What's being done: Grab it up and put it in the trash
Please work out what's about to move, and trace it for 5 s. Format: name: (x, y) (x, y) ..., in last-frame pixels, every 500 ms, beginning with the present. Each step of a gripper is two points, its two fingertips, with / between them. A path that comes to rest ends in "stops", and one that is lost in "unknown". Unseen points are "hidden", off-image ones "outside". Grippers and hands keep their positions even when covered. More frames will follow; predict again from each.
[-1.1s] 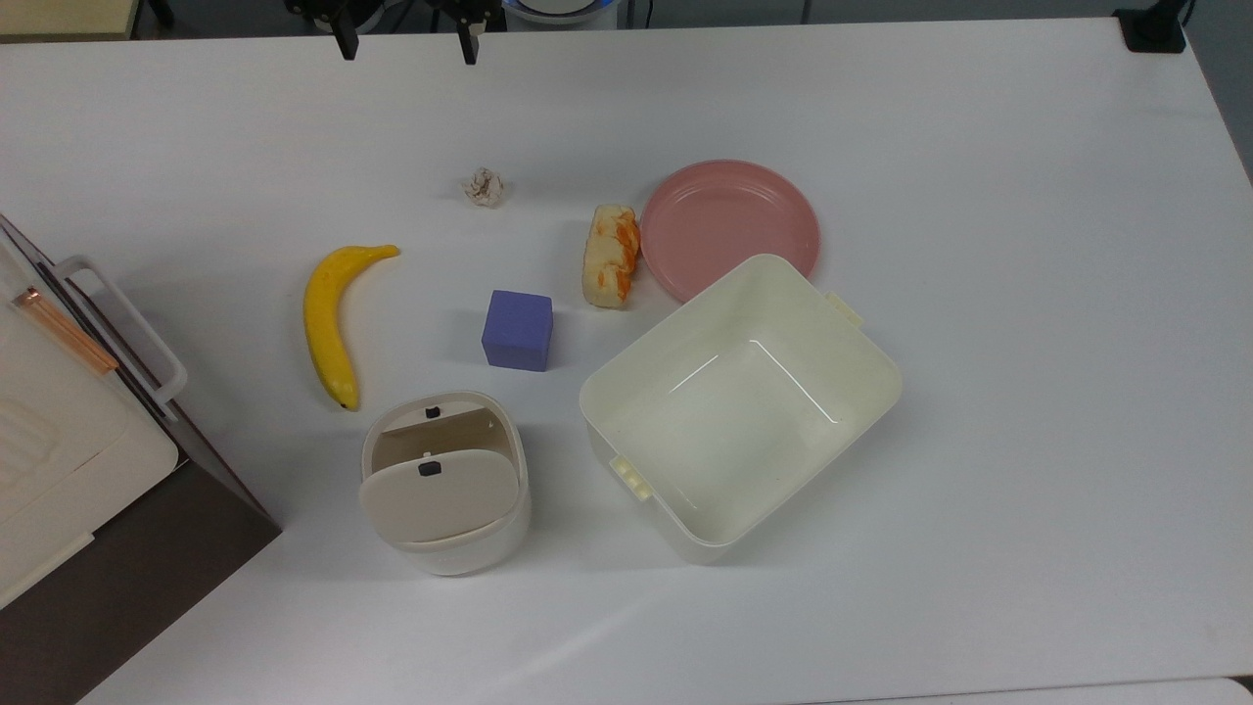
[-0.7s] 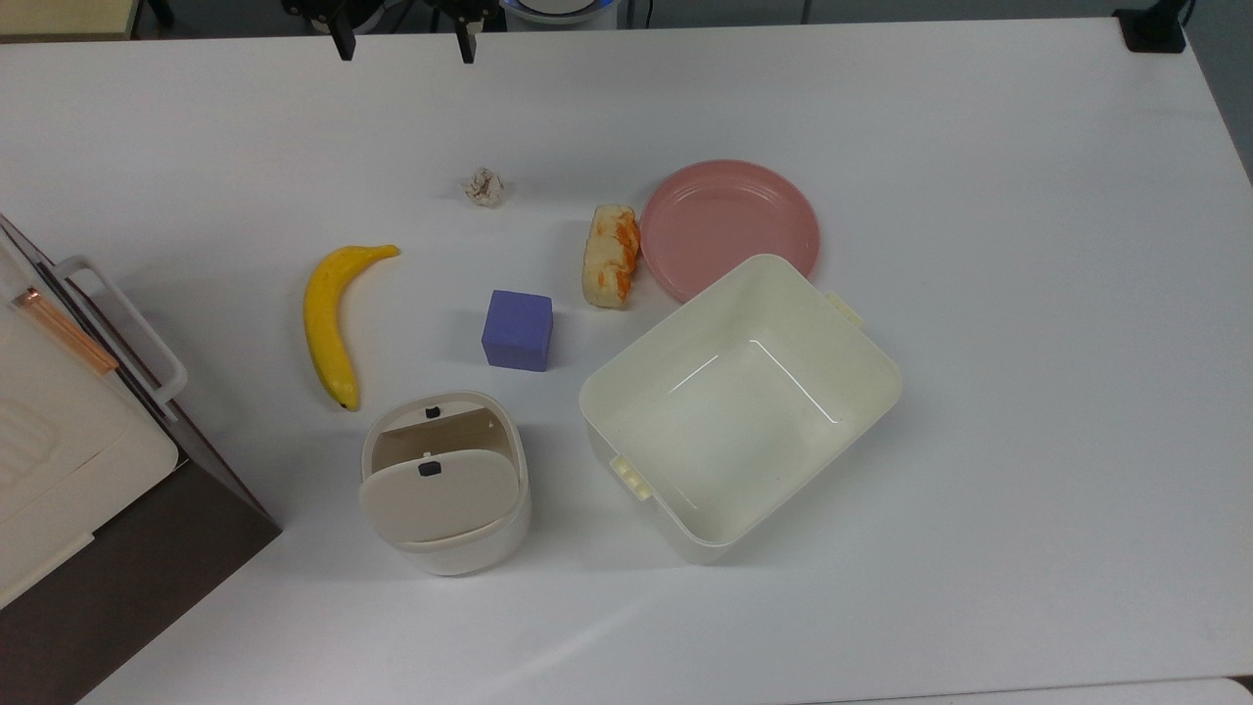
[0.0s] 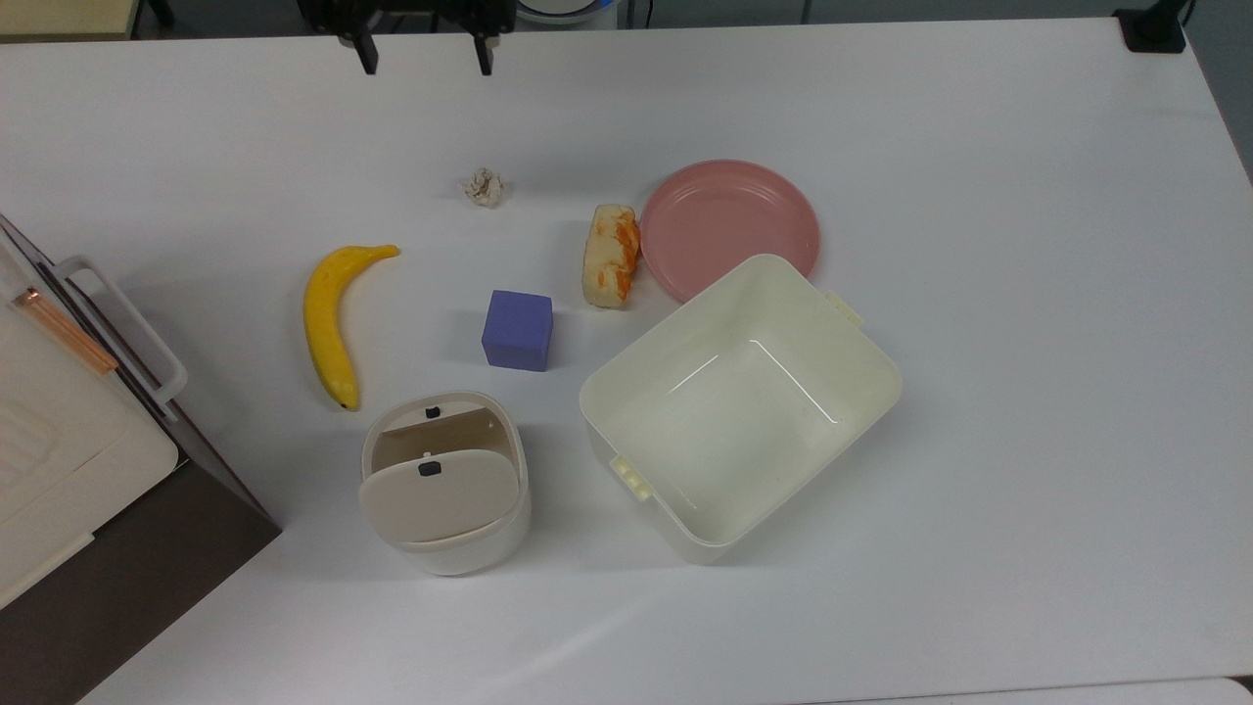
crumpled paper ball: (484, 188) (484, 188) (484, 188) (484, 188) (484, 188) (484, 188) (484, 188) (483, 189) (465, 201) (452, 205) (408, 283)
gripper: (379, 69)/(484, 69) (443, 124)/(539, 120) (448, 141)/(536, 137) (456, 140)/(538, 134) (457, 142)/(538, 136) (450, 165)/(525, 158) (456, 172)/(514, 166) (451, 182)/(502, 178) (465, 191)/(472, 190) (453, 189)/(461, 189) (404, 258)/(412, 259)

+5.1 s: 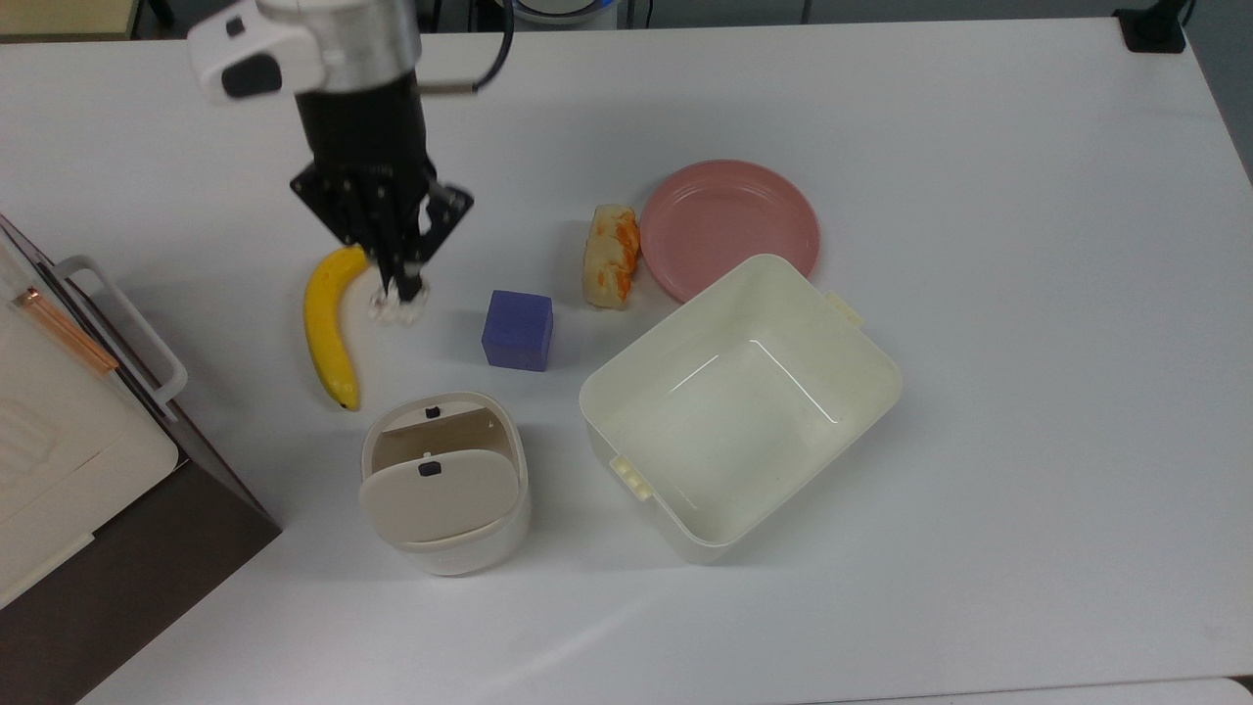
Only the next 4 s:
crumpled paper ball: (397, 302) (398, 389) (410, 414) hidden hidden hidden hidden hidden hidden
gripper: (400, 291)/(408, 292) (404, 382)/(411, 386) (416, 406)/(425, 412) (395, 377)/(472, 427) (393, 343)/(494, 378) (373, 199)/(483, 207) (351, 120)/(462, 129) (348, 75)/(455, 87) (356, 75)/(461, 89)

